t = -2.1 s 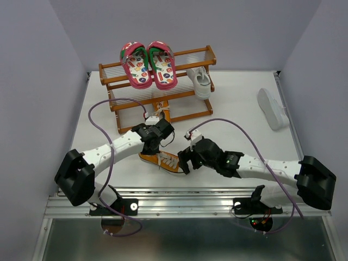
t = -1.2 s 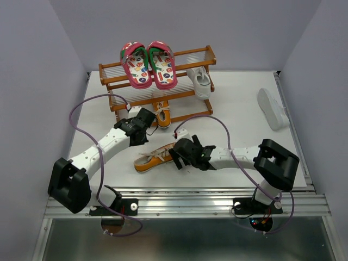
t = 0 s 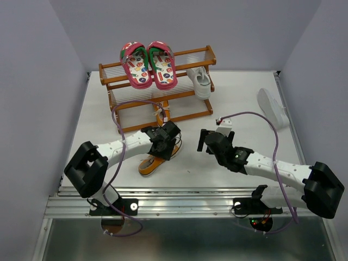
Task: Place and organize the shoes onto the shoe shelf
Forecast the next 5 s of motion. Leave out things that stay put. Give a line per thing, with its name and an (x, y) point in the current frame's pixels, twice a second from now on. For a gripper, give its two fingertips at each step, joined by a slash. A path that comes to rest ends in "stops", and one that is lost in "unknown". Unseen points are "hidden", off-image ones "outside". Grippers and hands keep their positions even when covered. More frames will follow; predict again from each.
orange sneaker: (160, 157) (178, 153) (185, 149) (188, 147) (188, 147) (188, 147) (188, 147) (174, 140) (161, 141) (151, 138) (144, 136)
robot's left gripper: (155, 154)/(165, 158) (173, 156)/(174, 156) (181, 144)/(196, 147) (176, 146)/(193, 153) (175, 153)/(192, 159) (173, 158)/(187, 163) (182, 160)/(182, 160) (168, 153)/(168, 153) (157, 154)/(157, 154) (148, 149)/(149, 149) (143, 150)/(143, 150)
robot's right gripper: (200, 141)/(218, 142) (210, 135)/(229, 137) (225, 125)/(245, 131) (223, 128)/(243, 132) (221, 128)/(241, 132) (218, 128)/(238, 131) stops

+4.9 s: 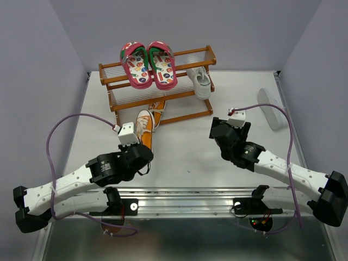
orange sneaker: (145, 135) (137, 142) (139, 144) (149, 140) (155, 140) (146, 139) (139, 121) (142, 115) (143, 112) stops
robot's left gripper: (144, 149)/(144, 149) (137, 154)/(137, 154) (139, 154)/(139, 154) (150, 149)/(150, 149) (156, 149)/(157, 149) (145, 151)/(145, 151) (141, 132)/(141, 132) (145, 124)/(145, 124) (146, 119)/(146, 119) (139, 120)/(148, 119) (137, 119)/(152, 116)
robot's right gripper: (217, 125)/(237, 128) (215, 125)/(235, 128) (214, 125)/(234, 128) (215, 124)/(235, 127) (215, 123)/(236, 126) (215, 124)/(236, 127) (215, 124)/(235, 127) (214, 125)/(234, 128) (214, 125)/(234, 128) (216, 124)/(237, 127) (247, 104)/(265, 113)

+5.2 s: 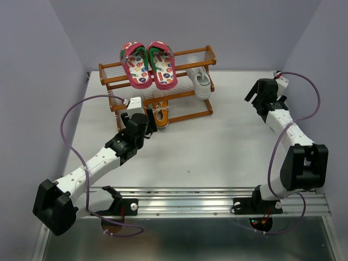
white sneaker: (273, 109) (273, 109) (273, 109) (262, 112) (259, 113) (255, 113) (249, 114) (237, 118) (226, 123) stops
robot's left gripper: (137, 121)/(152, 119) (140, 127)/(155, 126) (137, 125)/(153, 124) stops
robot's right gripper: (253, 98)/(269, 107) (267, 99)/(283, 107) (258, 103)/(273, 110) (229, 108)/(245, 113) (261, 108)/(277, 119) (267, 118)/(275, 125) (265, 123)/(265, 123) (249, 128)/(249, 128) (238, 124)/(251, 133) (236, 128)/(245, 131) (241, 131)/(241, 131)

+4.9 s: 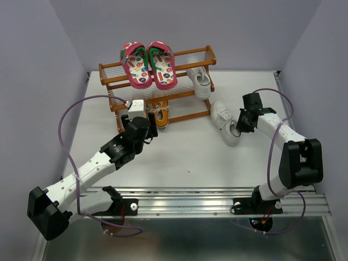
white sneaker: (226, 123) (238, 126) (232, 136) (237, 122) (237, 102) (217, 102) (198, 102) (189, 98) (187, 93) (184, 86) (184, 83)
robot's left gripper: (137, 124)/(153, 123) (135, 119)/(152, 118) (135, 119)/(152, 118) (136, 118)/(153, 117) (131, 110)/(149, 107) (121, 100)/(140, 96) (115, 99)/(135, 94) (113, 99)/(133, 93) (111, 99)/(130, 94) stops
robot's right gripper: (240, 130)/(240, 130) (245, 132)/(245, 132) (235, 145)/(240, 147) (242, 143)/(242, 143) (249, 113)/(249, 113) (224, 124)/(224, 124) (207, 119)/(207, 119) (201, 108)/(201, 108) (198, 105)/(198, 105) (194, 99)/(194, 99) (194, 95)/(194, 95)

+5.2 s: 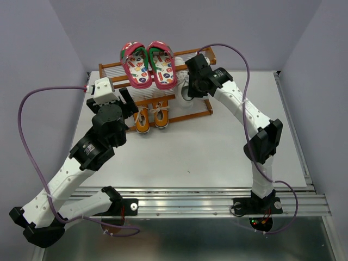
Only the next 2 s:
robot's left gripper: (109, 100)/(128, 94) (109, 101)/(128, 96) (109, 101)/(128, 96) (111, 101)/(130, 96) (119, 97)/(139, 93)
robot's right gripper: (192, 95)/(192, 95) (191, 93)/(191, 93) (185, 87)/(196, 88) (184, 85)/(202, 87) (218, 105)/(239, 110)

